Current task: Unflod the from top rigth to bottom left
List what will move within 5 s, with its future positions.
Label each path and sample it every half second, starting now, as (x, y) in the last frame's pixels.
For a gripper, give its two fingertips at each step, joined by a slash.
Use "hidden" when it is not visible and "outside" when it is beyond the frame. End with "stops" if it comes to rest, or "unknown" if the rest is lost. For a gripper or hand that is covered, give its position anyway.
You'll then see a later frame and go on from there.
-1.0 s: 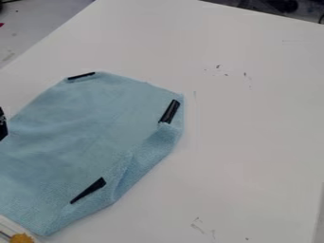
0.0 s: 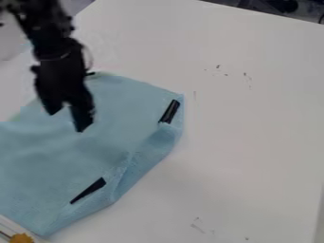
black robot gripper: (53, 113)/(80, 131) (136, 93)/(164, 111) (145, 91)/(174, 106) (147, 99)/(174, 113) (150, 105)/(174, 117) (154, 108)/(171, 117) (158, 111)/(169, 116) (156, 110)/(179, 123) (163, 108)/(190, 125) (168, 111)/(190, 126) (168, 115)/(186, 125)

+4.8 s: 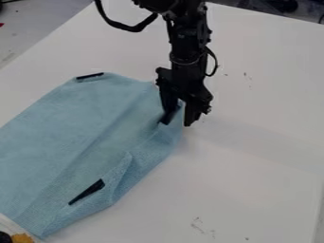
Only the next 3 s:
black robot gripper: (169, 115)/(187, 126) (167, 116)/(185, 125) (163, 111)/(182, 122) (161, 108)/(188, 123) (164, 111)/(185, 123) (168, 115)/(179, 121) (170, 118)/(175, 120)

